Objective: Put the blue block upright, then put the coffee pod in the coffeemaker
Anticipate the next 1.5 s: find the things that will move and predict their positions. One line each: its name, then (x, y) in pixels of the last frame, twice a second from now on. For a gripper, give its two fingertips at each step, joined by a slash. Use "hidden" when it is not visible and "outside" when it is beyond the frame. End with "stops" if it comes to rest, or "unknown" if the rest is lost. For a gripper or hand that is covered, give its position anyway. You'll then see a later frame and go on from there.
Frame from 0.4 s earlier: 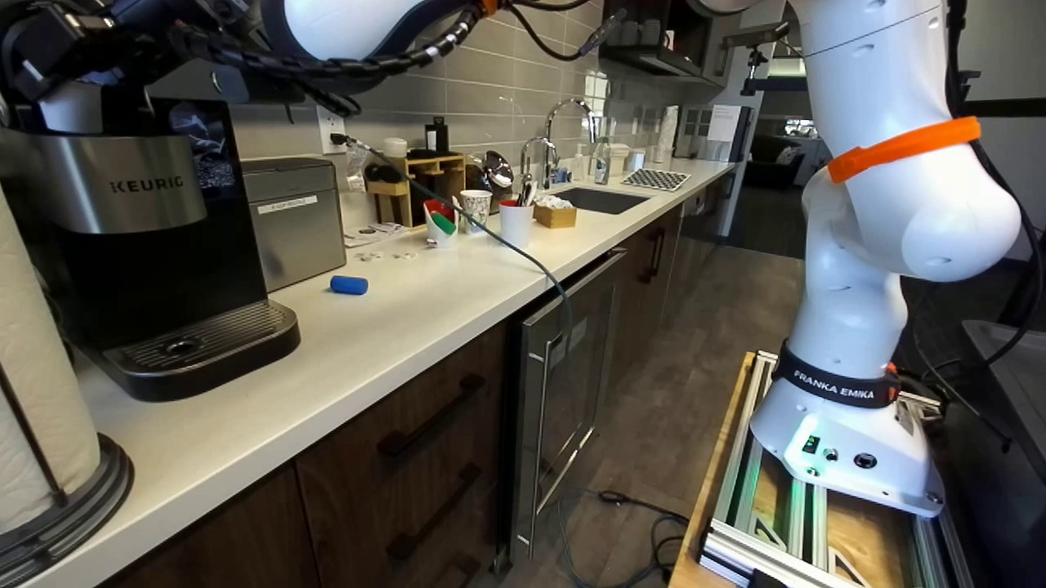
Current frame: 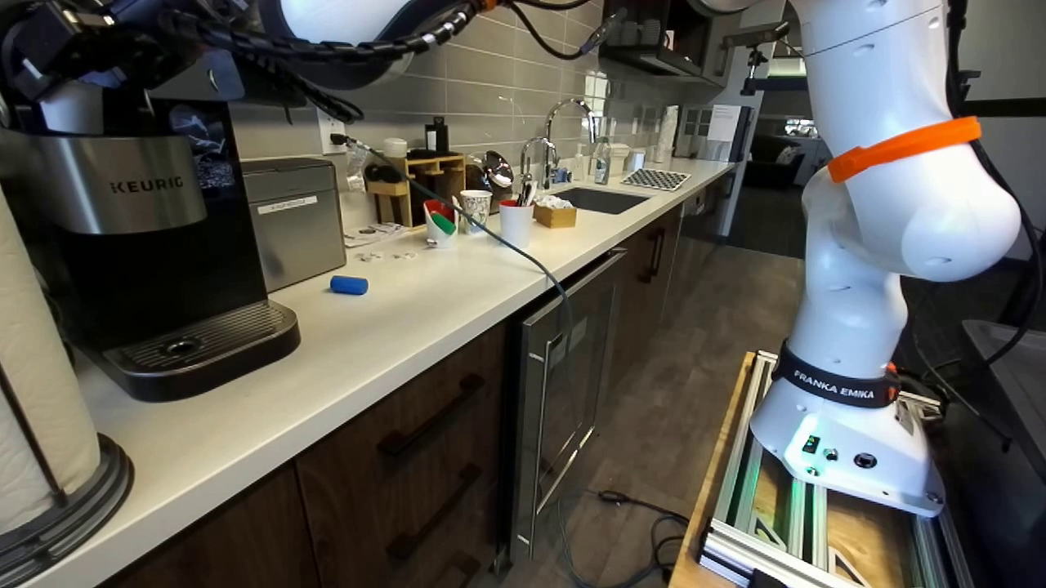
white coffee pod: (74, 111) (102, 118) (110, 130) (114, 144)
gripper: (78, 97)/(29, 94) (118, 103)/(72, 100) (139, 90)/(57, 82) (177, 96)/(80, 70)

